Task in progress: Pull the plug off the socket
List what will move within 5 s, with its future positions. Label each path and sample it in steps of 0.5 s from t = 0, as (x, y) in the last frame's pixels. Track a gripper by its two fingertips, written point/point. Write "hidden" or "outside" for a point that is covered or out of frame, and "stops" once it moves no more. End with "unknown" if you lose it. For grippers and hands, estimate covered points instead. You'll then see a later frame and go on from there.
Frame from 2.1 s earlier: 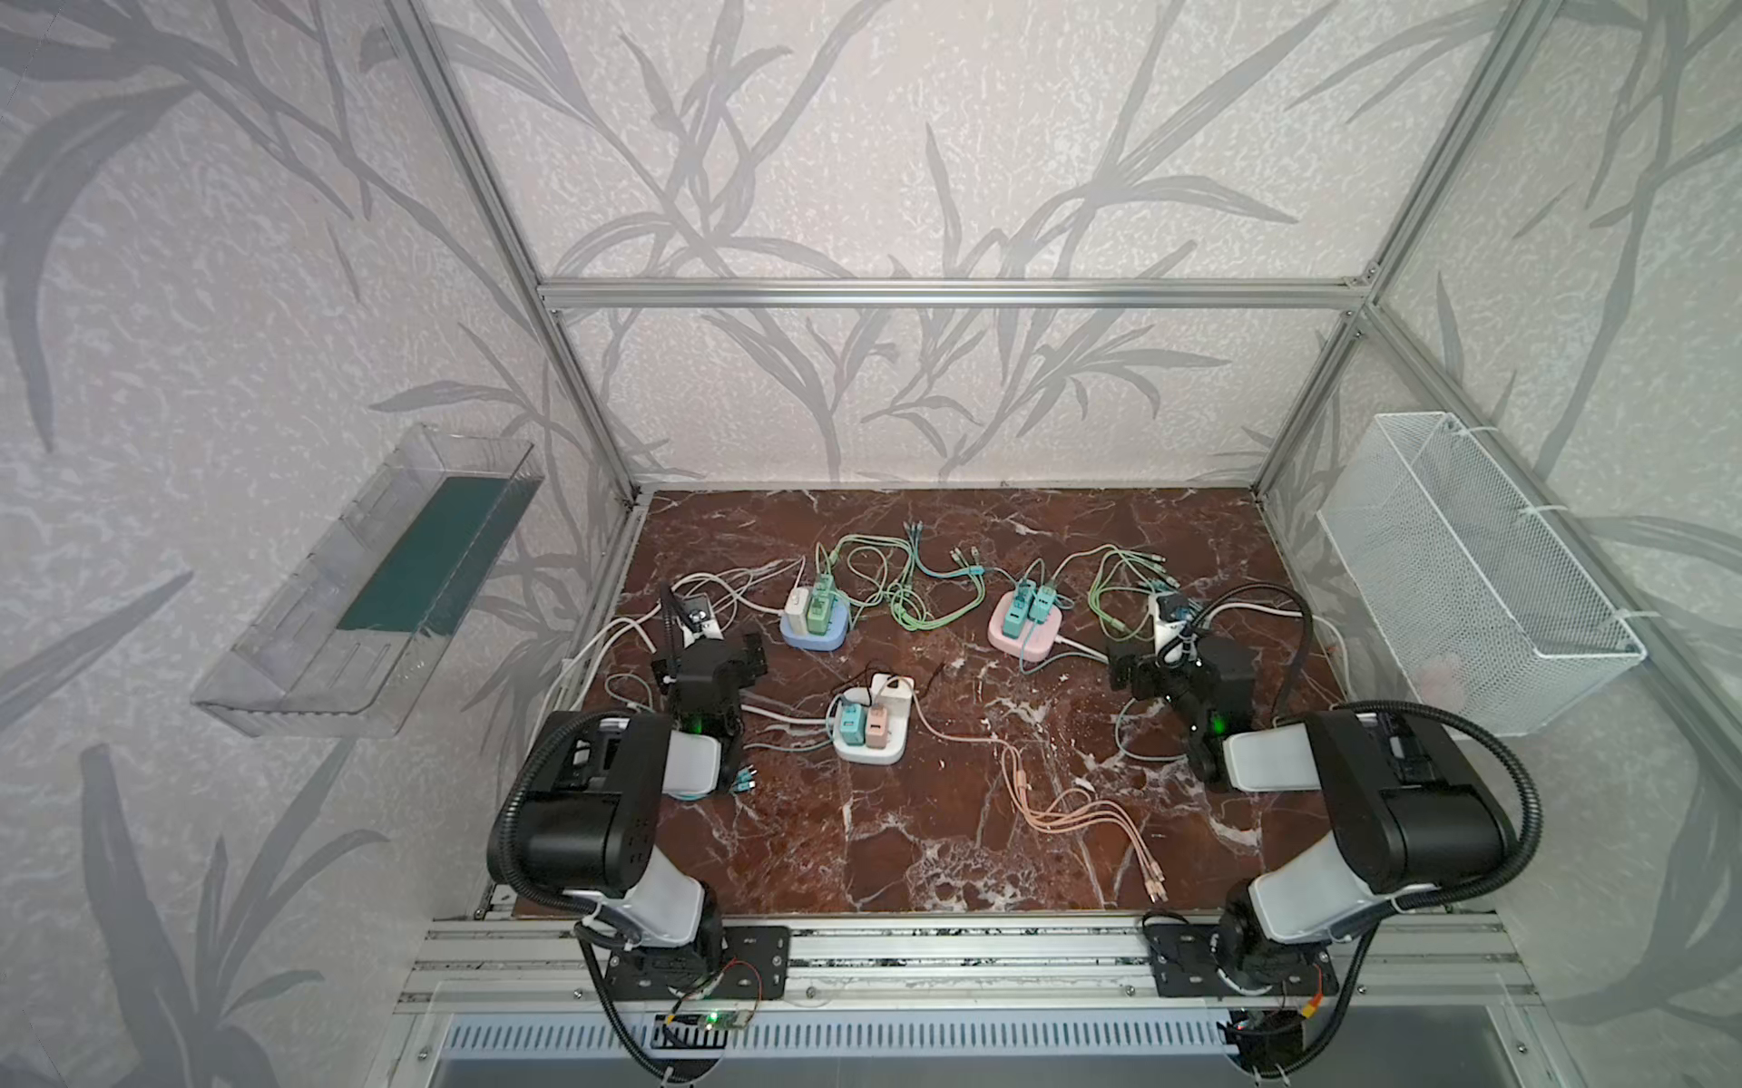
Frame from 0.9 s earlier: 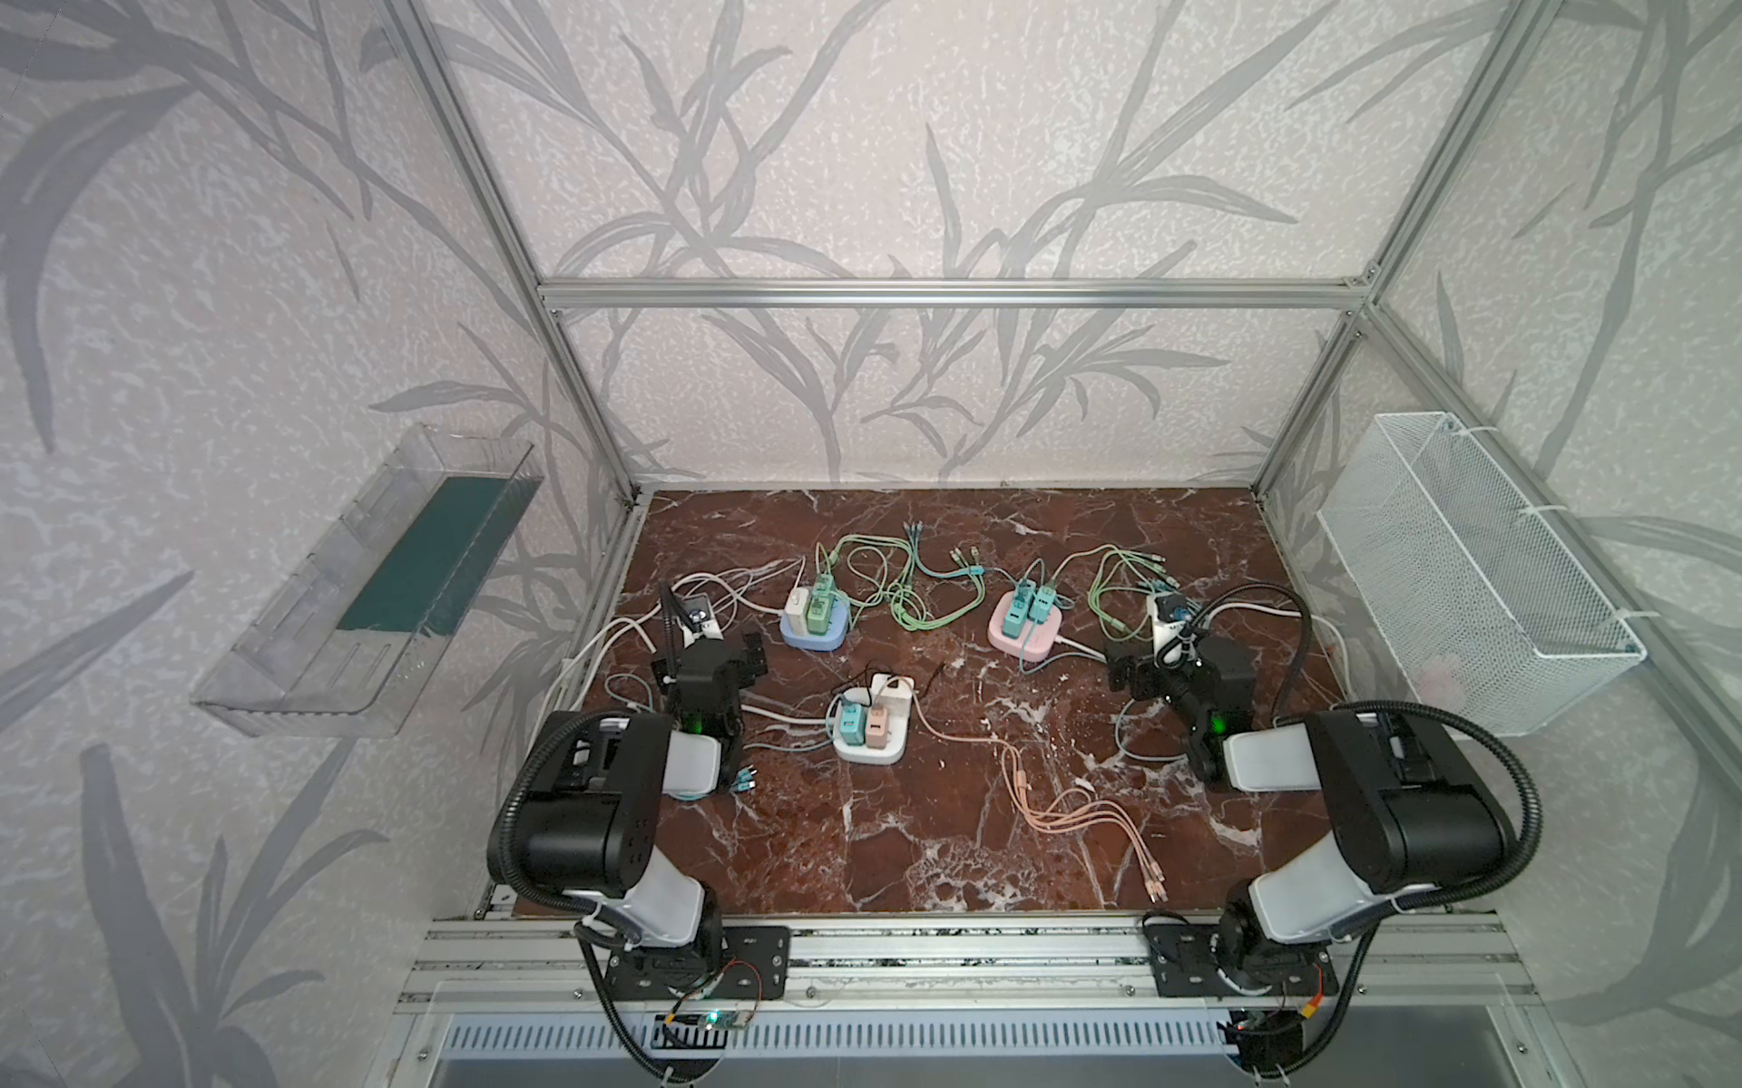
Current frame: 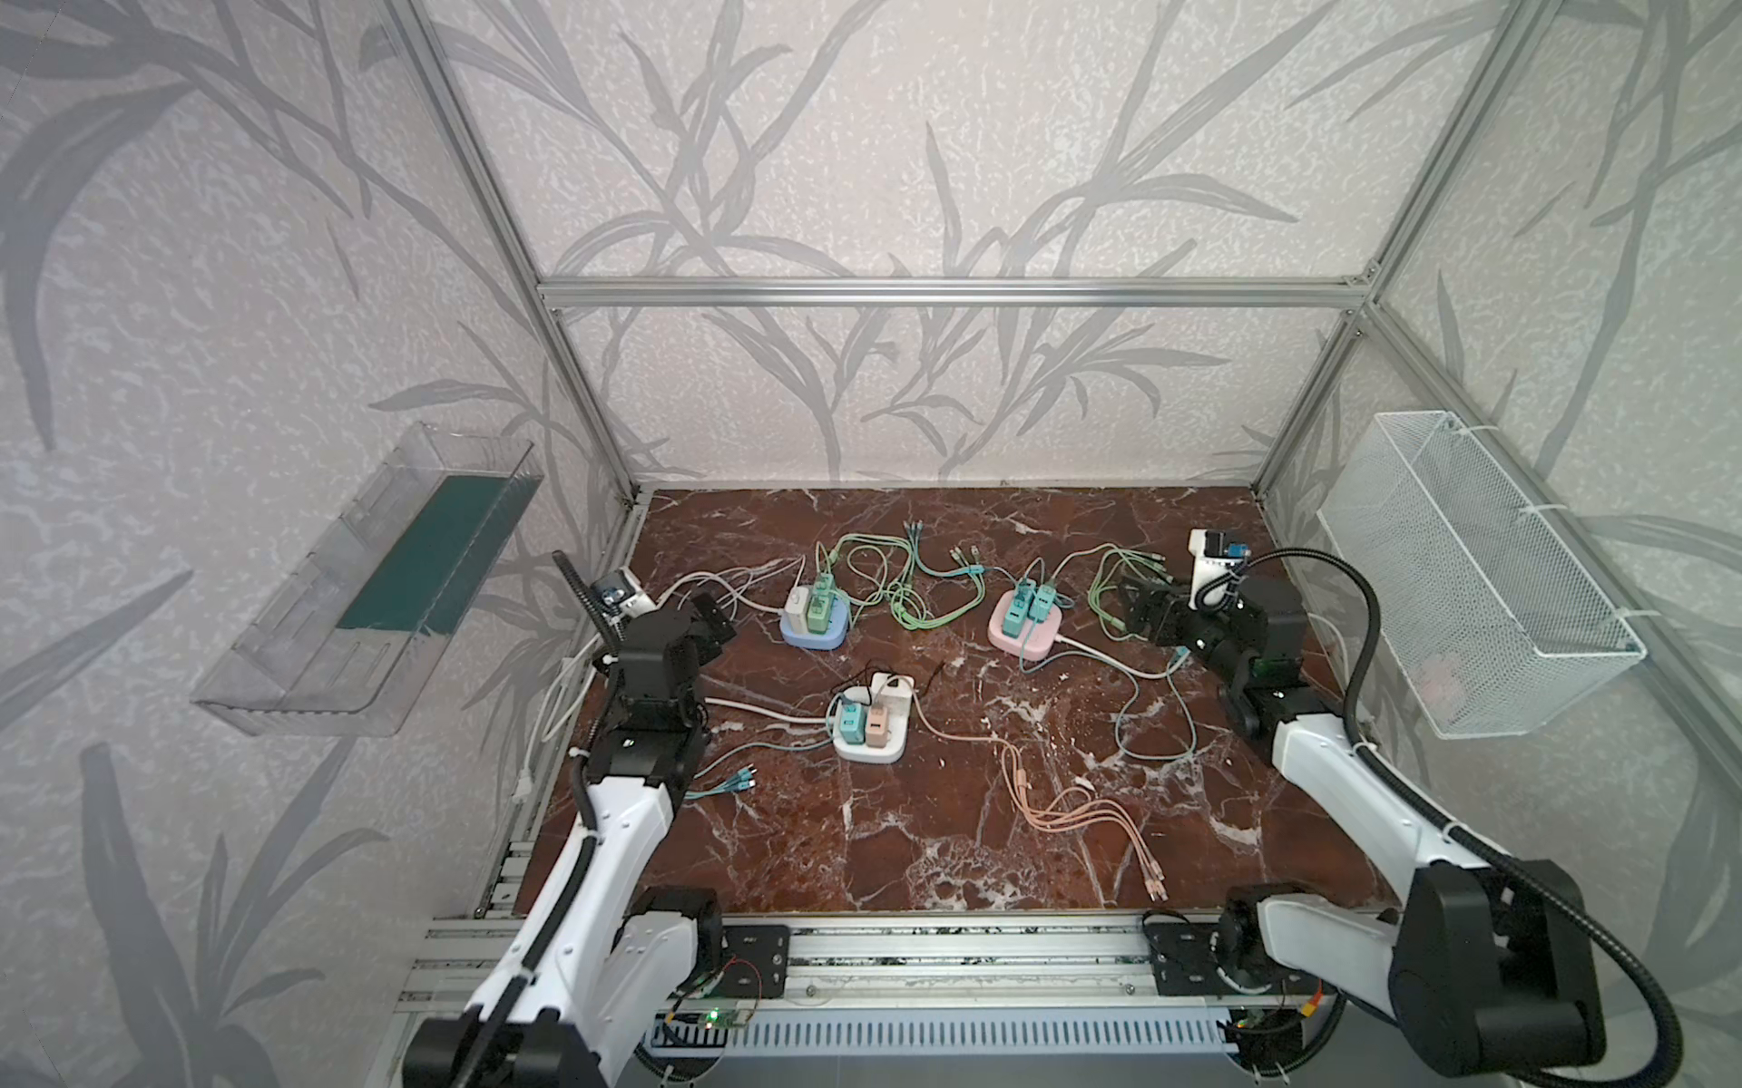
robot's left gripper: (630, 630)/(697, 591) (702, 689)/(766, 659) (780, 727)/(842, 715) (834, 743)/(885, 737) (837, 734)/(877, 726) (839, 738)/(872, 732) (837, 730)/(870, 725) (835, 722)/(867, 716) (835, 726)/(864, 721) (852, 728)/(870, 726) (865, 725)/(881, 725)
robot's right gripper: (1118, 581)/(1170, 582) (1020, 663)/(1054, 662) (973, 731)/(1005, 728) (934, 756)/(962, 754) (901, 745)/(926, 745) (896, 749)/(922, 748) (892, 739)/(917, 738) (891, 731)/(916, 730) stops

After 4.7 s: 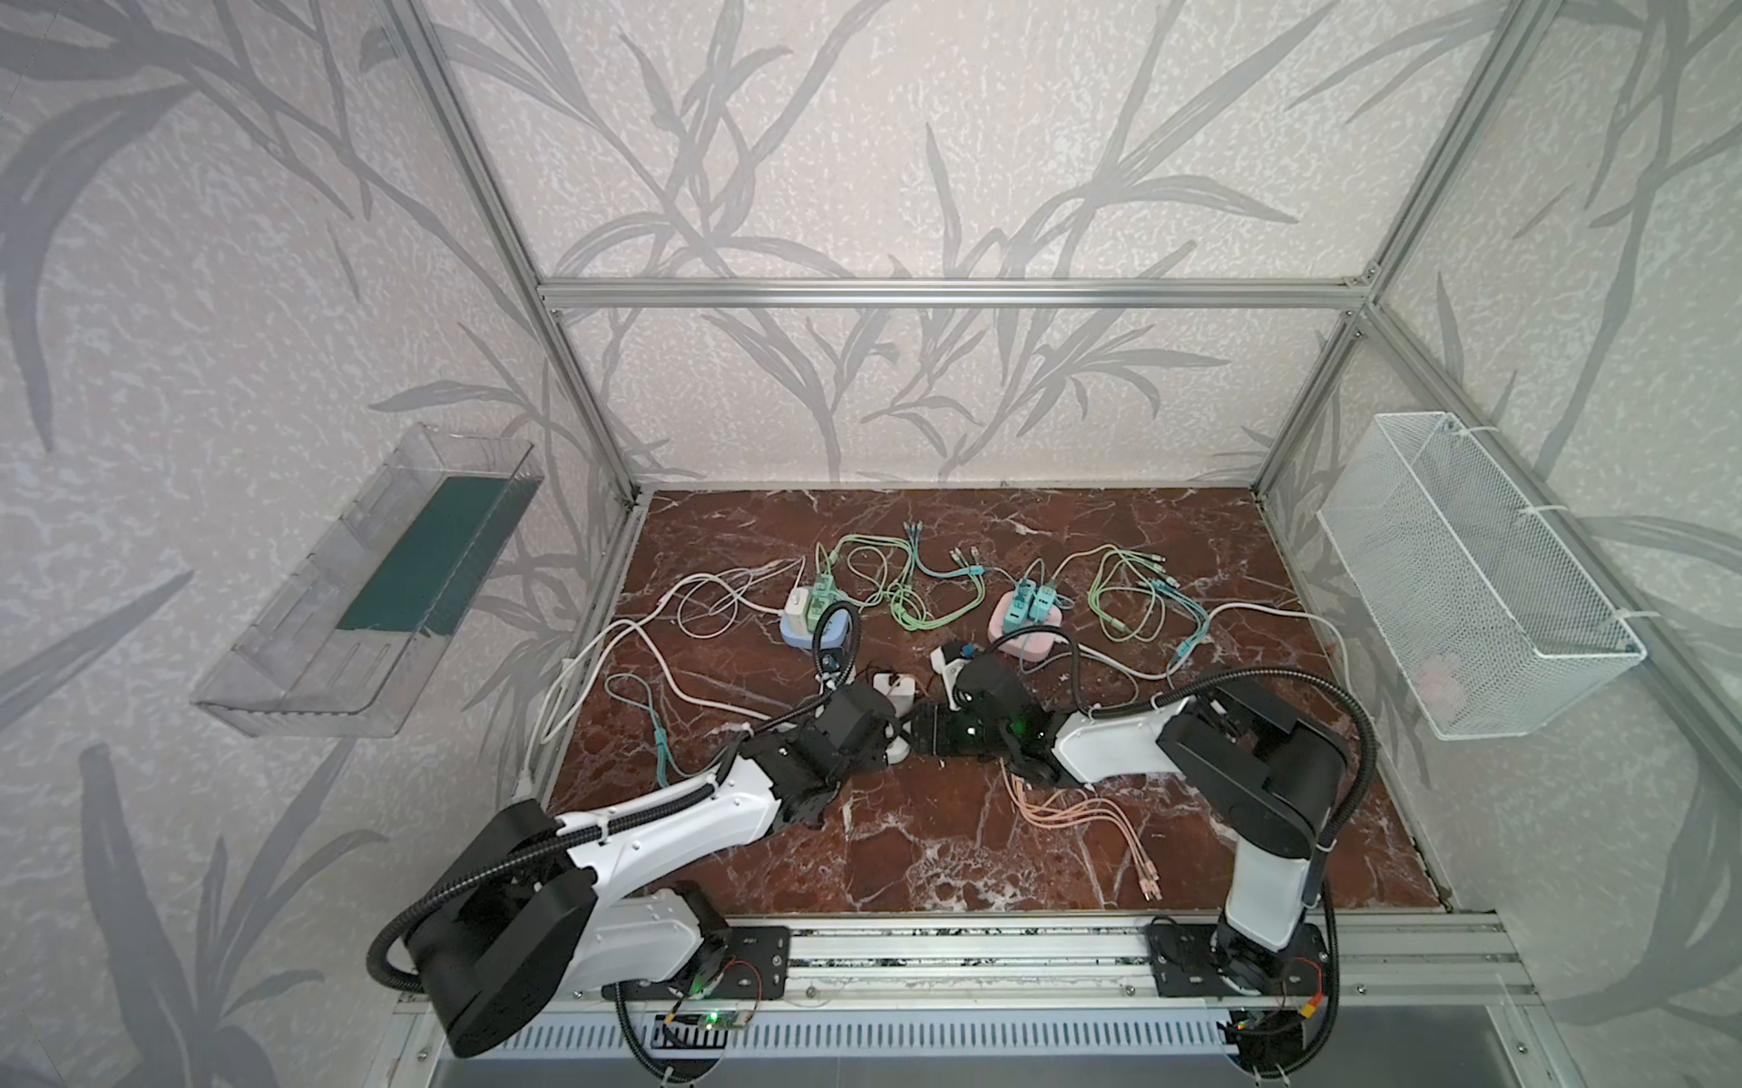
white power socket: (876, 726) (896, 732) (912, 737) stops
white plug adapter: (896, 691) (917, 696) (931, 702) stops
robot's left gripper: (855, 729)/(872, 727) (877, 728)/(893, 728) (888, 732)/(905, 733) (887, 722)/(903, 723) (853, 747)/(869, 747) (855, 780)/(870, 778) (866, 784)/(881, 780) (845, 798)/(878, 788) (806, 809)/(850, 793) (808, 794)/(845, 780) (819, 767)/(849, 758)
robot's right gripper: (894, 728)/(918, 729) (915, 734)/(935, 734) (933, 737)/(951, 737) (941, 736)/(959, 735) stops

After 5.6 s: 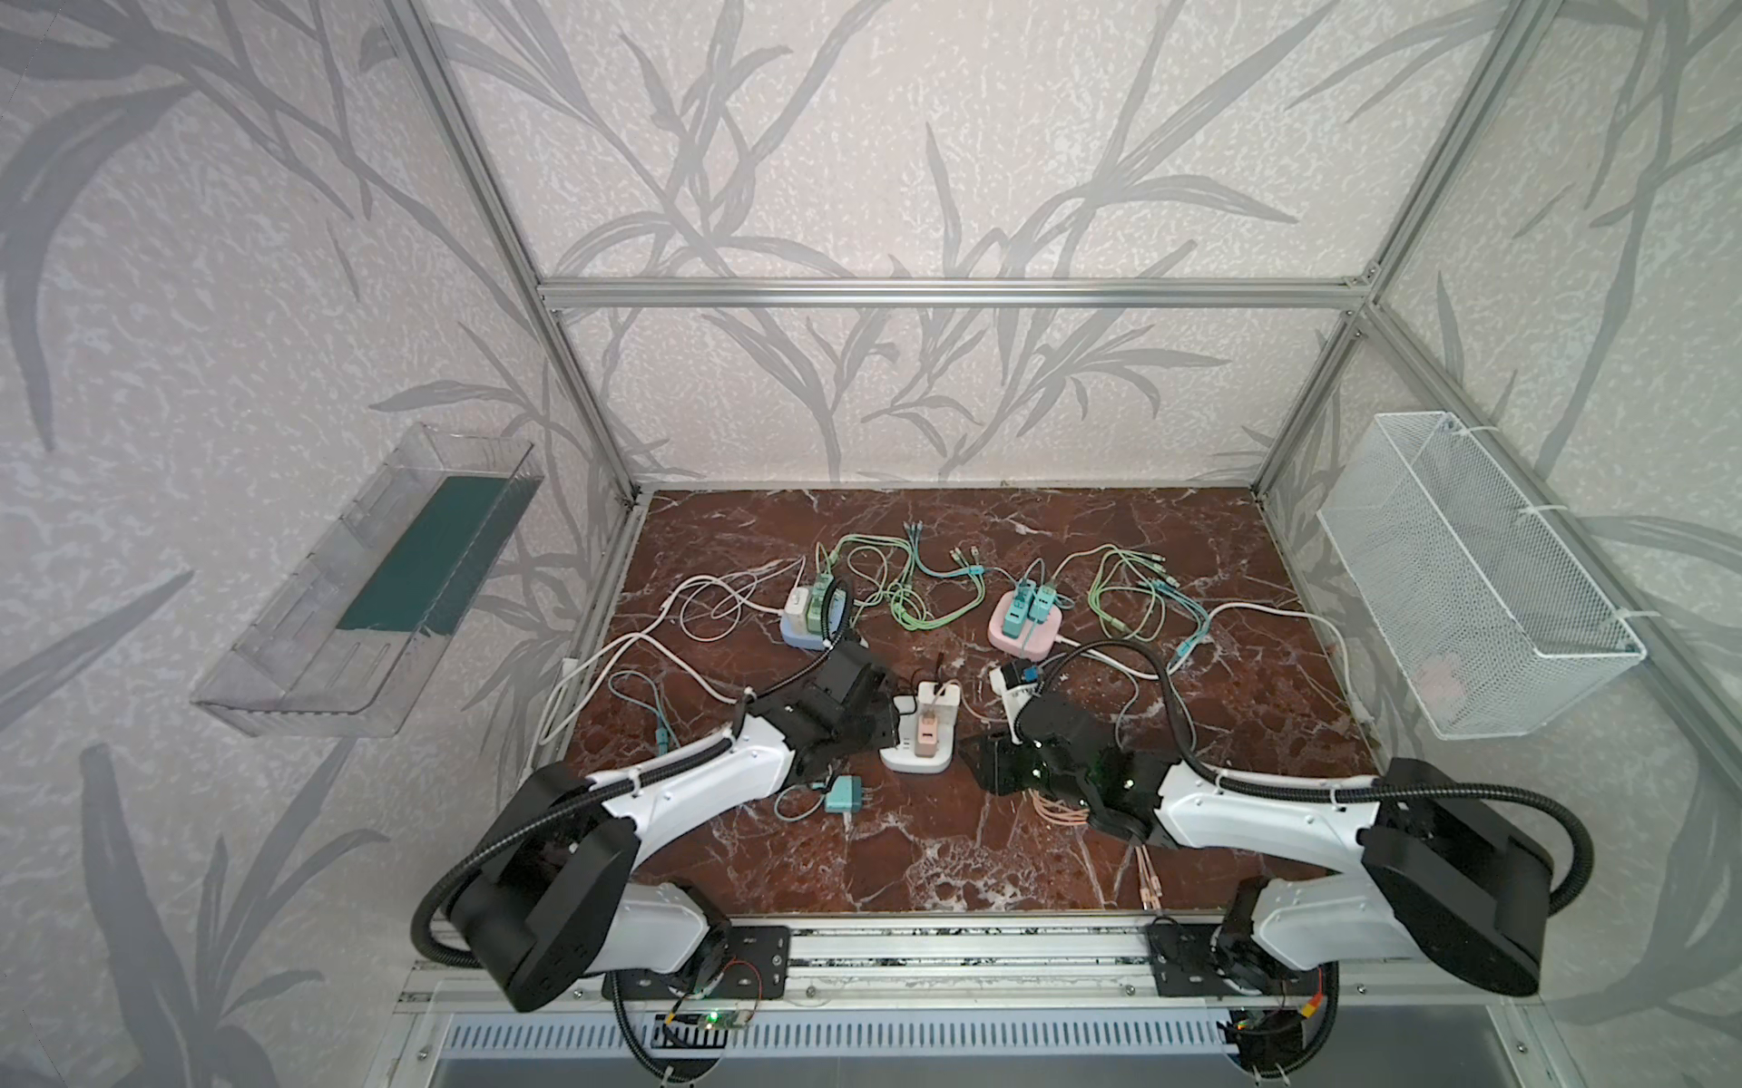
white power socket: (917, 737) (919, 737) (921, 736) (936, 734) (938, 733) (939, 732) stops
robot's left gripper: (866, 722)/(896, 717) (874, 734)/(899, 730) (883, 738)/(907, 734) (910, 743)/(934, 739) (912, 742)/(935, 738) (909, 738)/(931, 733) (914, 736)/(936, 731) (899, 725)/(922, 721) (896, 730)/(918, 728) (903, 727)/(925, 724) (912, 722)/(930, 719)
robot's right gripper: (958, 745)/(984, 739) (934, 743)/(967, 734) (919, 745)/(953, 735) (933, 741)/(966, 730) (944, 735)/(971, 725) stops

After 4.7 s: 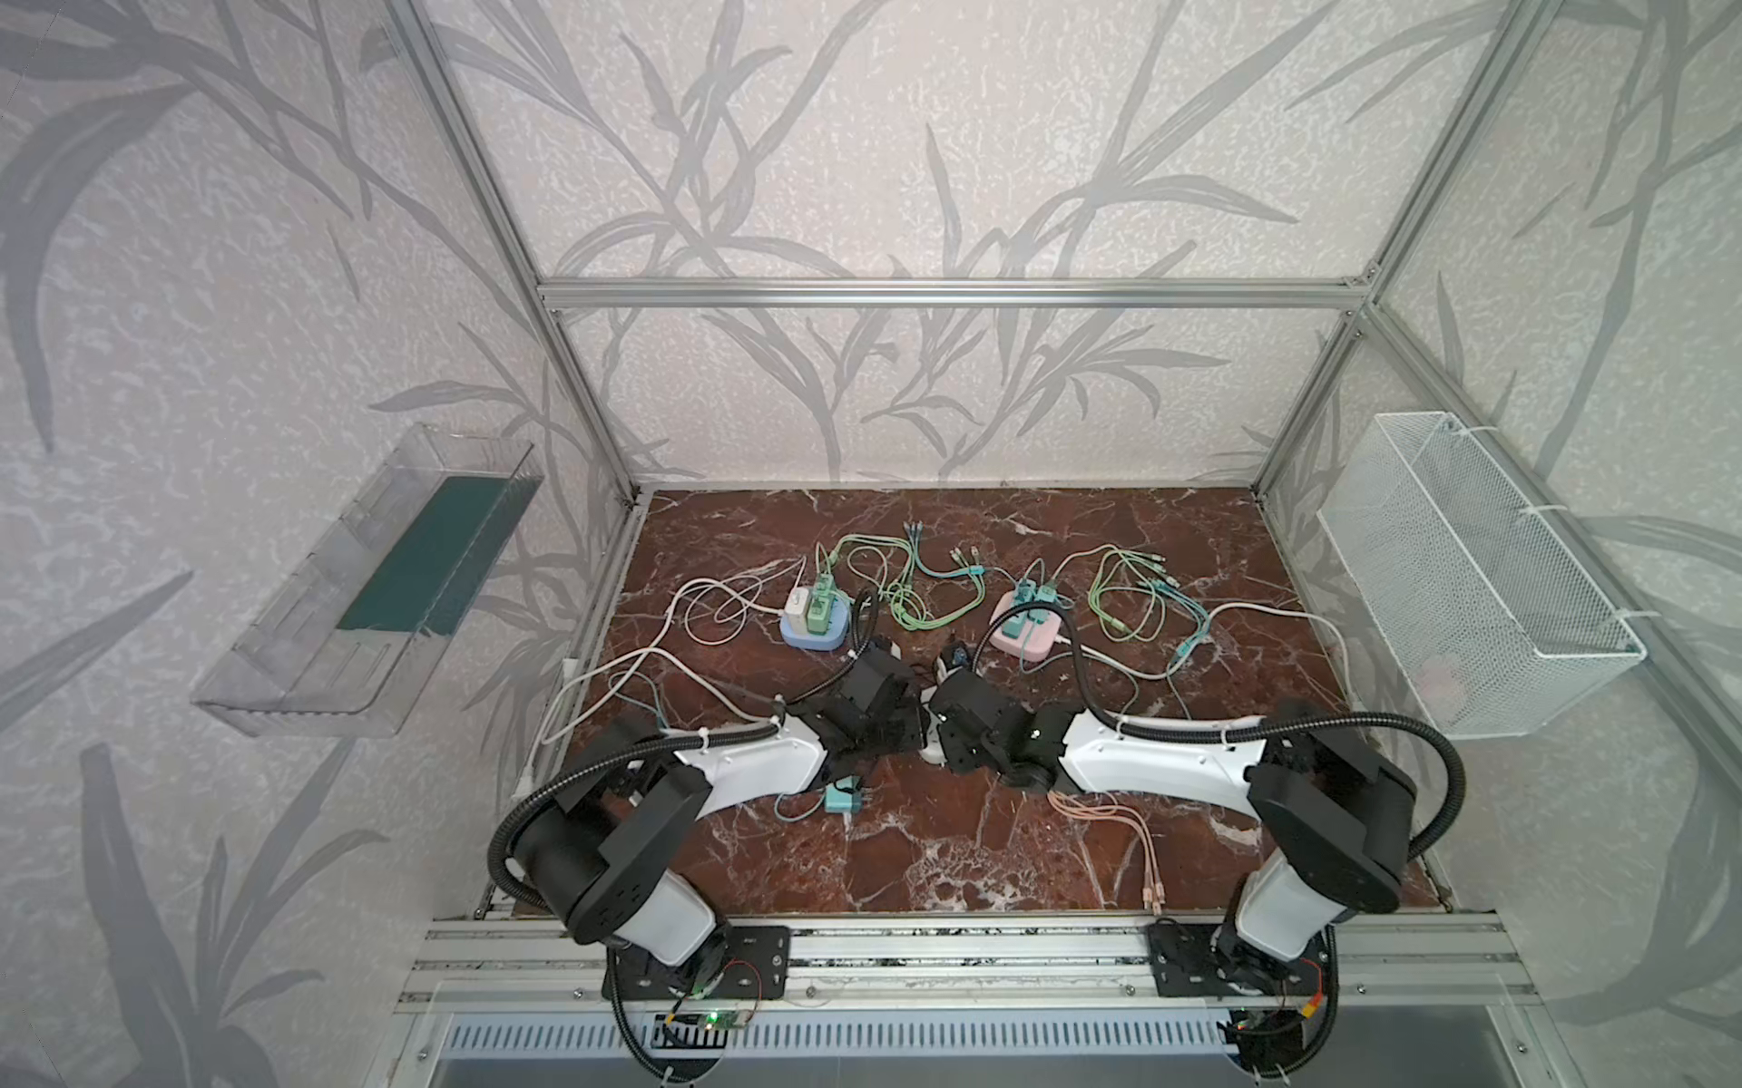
robot's right gripper: (950, 725)/(968, 718) (953, 724)/(971, 717) (956, 725)/(975, 716) (962, 722)/(980, 715) (962, 718)/(980, 711) (972, 719)/(991, 712) (1005, 741)/(1022, 738) (1009, 748)/(1024, 746) (1020, 752)/(1037, 752) (1025, 755)/(1052, 757) (1035, 732)/(1066, 731)

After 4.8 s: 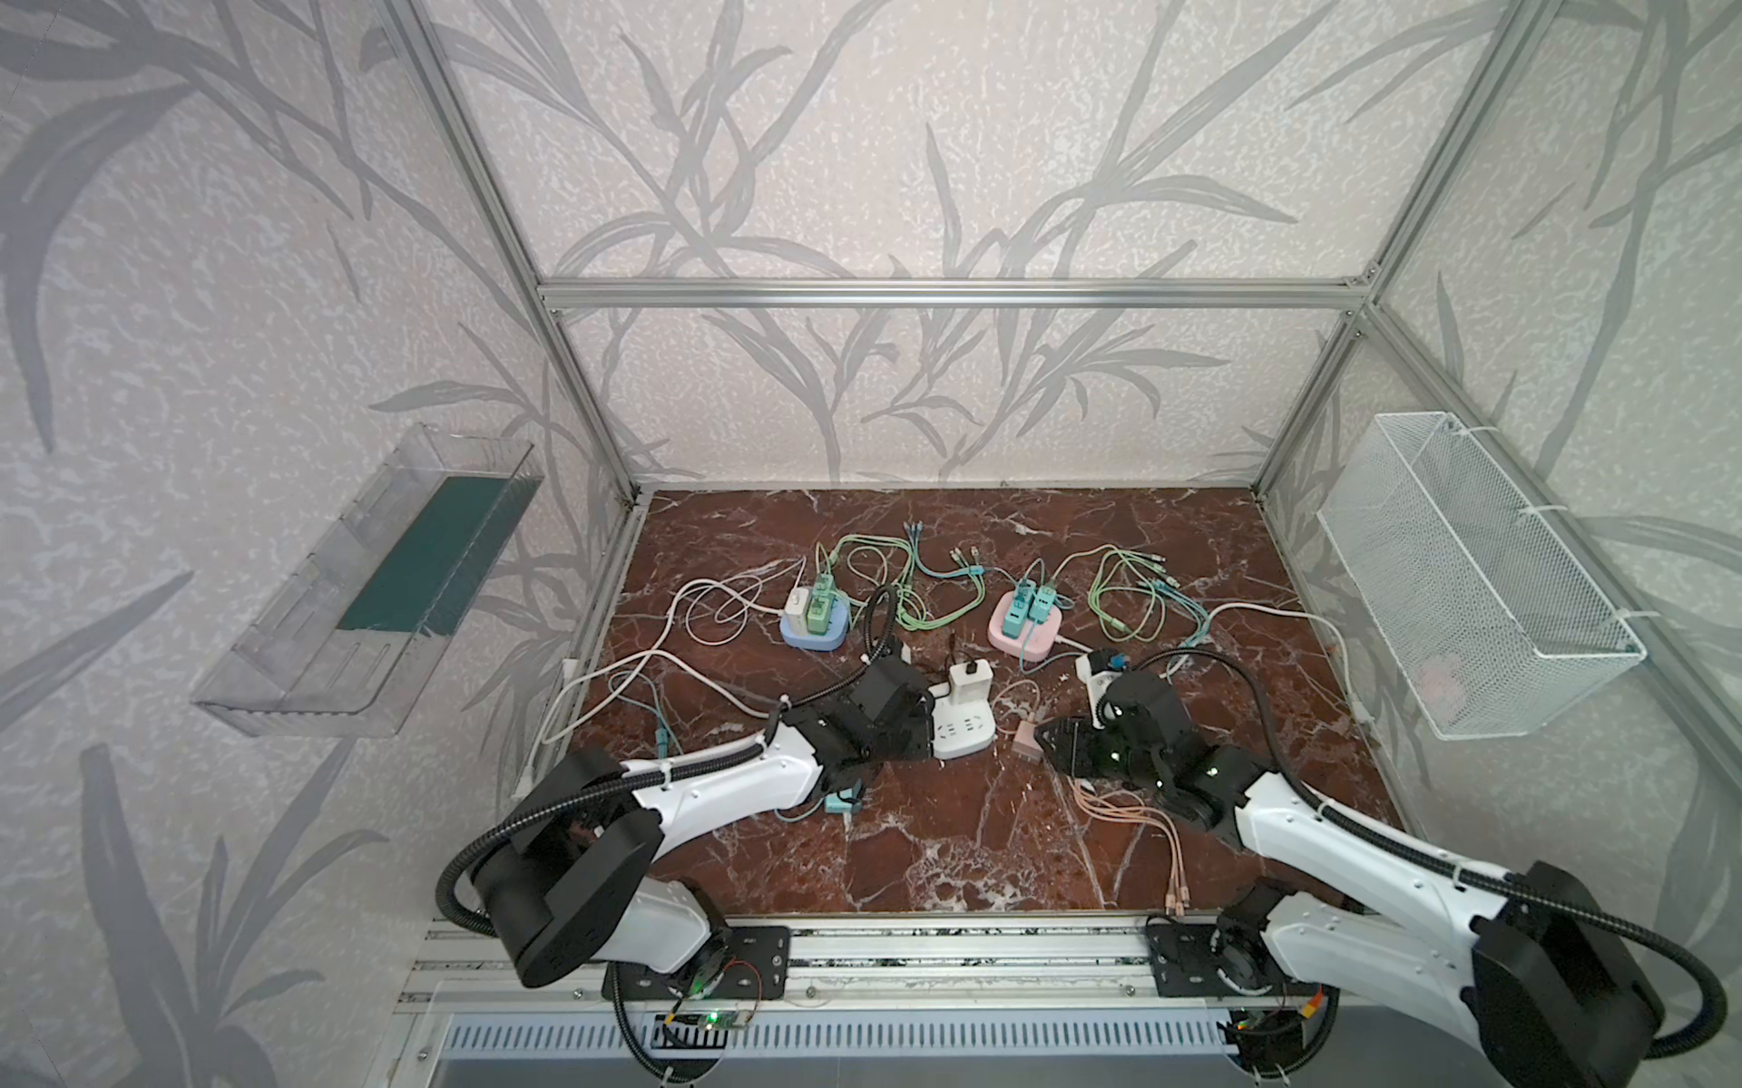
robot's right gripper: (1036, 734)/(1065, 734) (1005, 740)/(1051, 727) (966, 706)/(1011, 689) (958, 692)/(1002, 676) (954, 690)/(998, 672) (949, 683)/(993, 666) stops

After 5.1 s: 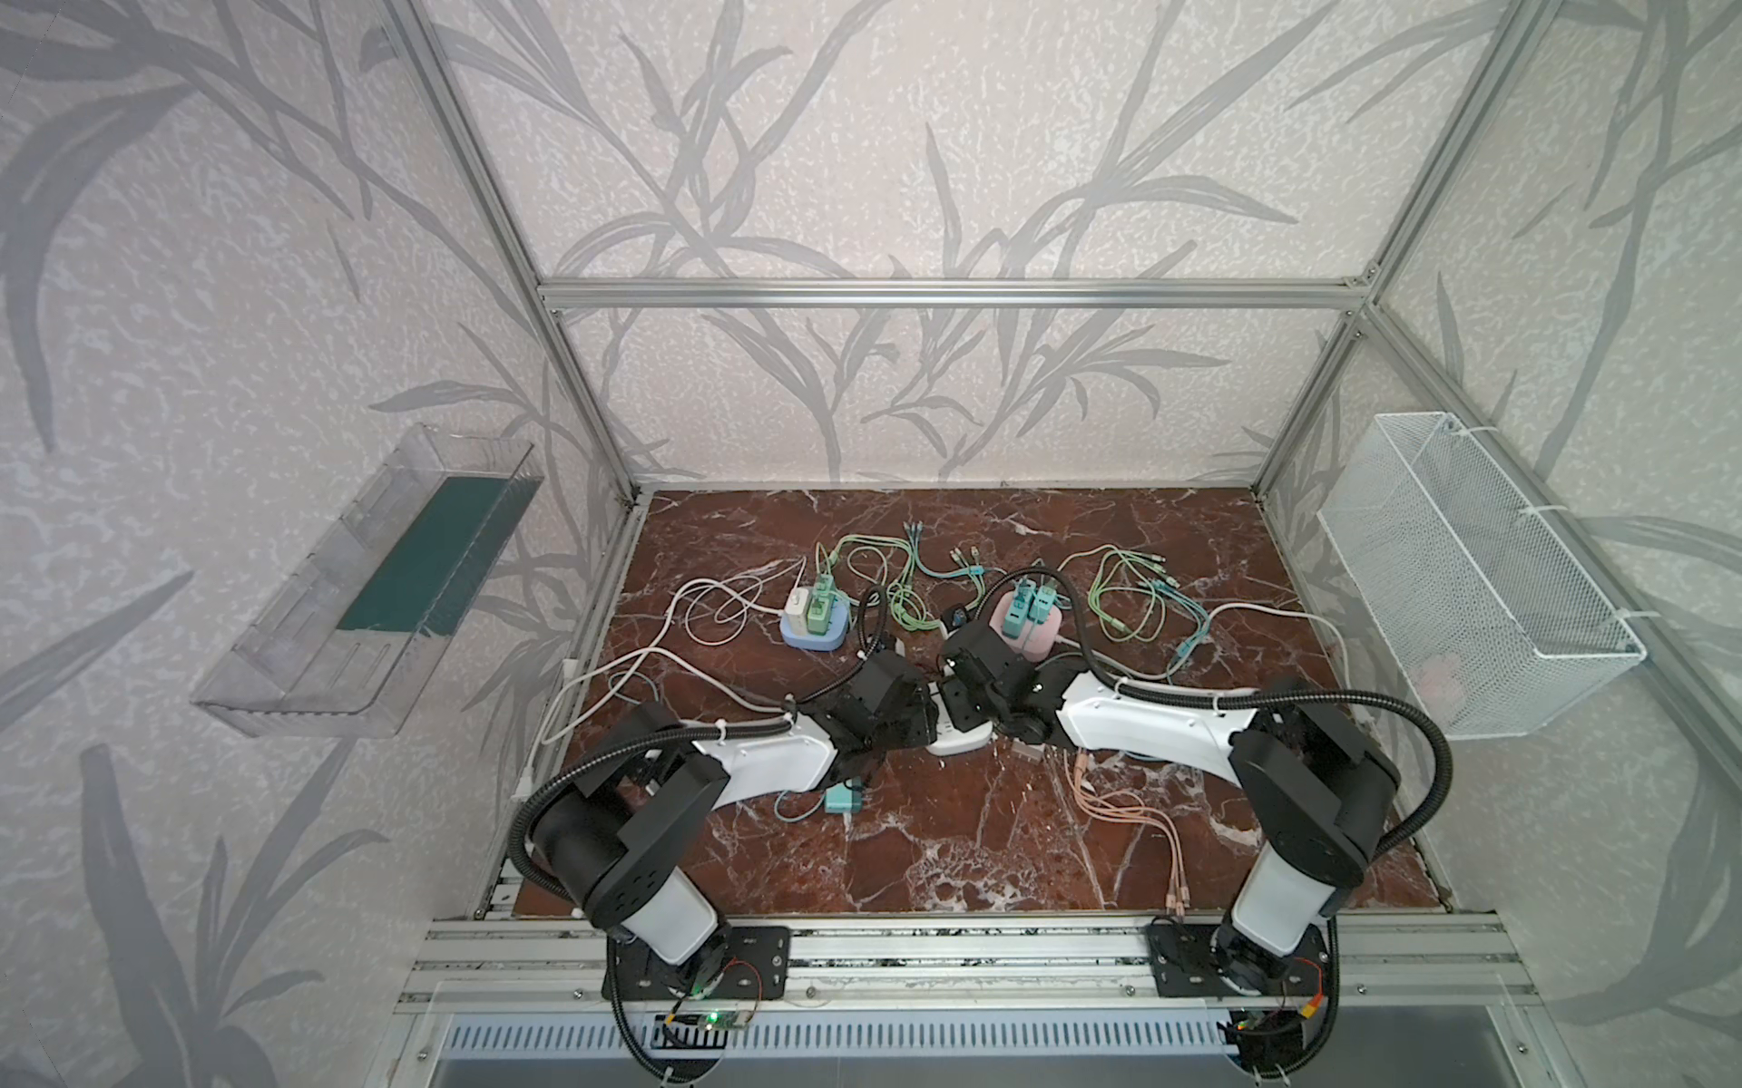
robot's left gripper: (905, 716)/(936, 712) (915, 711)/(944, 708) (917, 713)/(943, 709) (912, 718)/(938, 715) (909, 721)/(935, 717) (905, 726)/(931, 723) (897, 733)/(924, 731) (870, 725)/(907, 721) (807, 691)/(856, 678) (770, 635)/(819, 617) (770, 612)/(808, 598)
robot's right gripper: (946, 691)/(982, 673) (947, 690)/(982, 673) (950, 683)/(986, 667) (962, 677)/(998, 661) (991, 687)/(1027, 670) (985, 699)/(1019, 681) (989, 712)/(1023, 694) (986, 726)/(1026, 705) (975, 705)/(1020, 685) (933, 659)/(971, 640) (882, 633)/(914, 619)

